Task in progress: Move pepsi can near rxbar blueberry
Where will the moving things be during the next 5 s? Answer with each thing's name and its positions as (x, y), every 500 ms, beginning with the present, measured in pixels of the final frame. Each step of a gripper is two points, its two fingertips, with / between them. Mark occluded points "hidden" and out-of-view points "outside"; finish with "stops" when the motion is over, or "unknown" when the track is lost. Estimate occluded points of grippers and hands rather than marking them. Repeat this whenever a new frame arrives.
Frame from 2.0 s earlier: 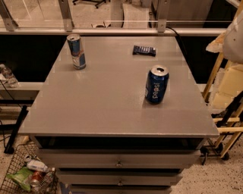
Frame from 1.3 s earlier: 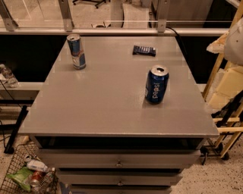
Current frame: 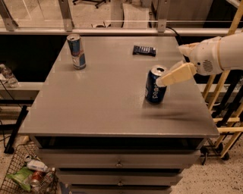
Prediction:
blue pepsi can: (156, 84) (156, 84) (156, 84) (157, 83) (163, 79) (172, 73) (182, 68) (180, 57) (176, 39) (173, 29) (167, 32)
robot gripper with yellow fingers: (157, 83)/(179, 48) (150, 85)/(170, 50) (147, 89)/(164, 54) (147, 85)/(158, 62) (153, 80)/(162, 61) (162, 74)/(171, 56) (170, 68)/(179, 50) (169, 56)/(178, 39) (165, 37)/(174, 22) (161, 25)/(169, 12) (156, 27)/(164, 17)

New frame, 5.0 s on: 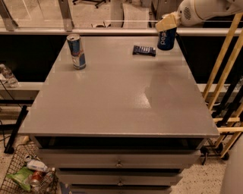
blue pepsi can: (167, 32) (166, 37) (165, 41) (163, 44) (162, 46) (160, 46) (159, 47) (159, 47) stops
robot gripper with yellow fingers: (156, 27)/(164, 17) (154, 32)/(162, 22) (153, 36)/(161, 26) (153, 39)/(160, 29) (152, 41)/(159, 32) (150, 42)/(158, 33) (150, 42)/(157, 33) (149, 42)/(157, 33) (145, 45)/(156, 33) (142, 48)/(156, 33) (144, 51)/(160, 33)

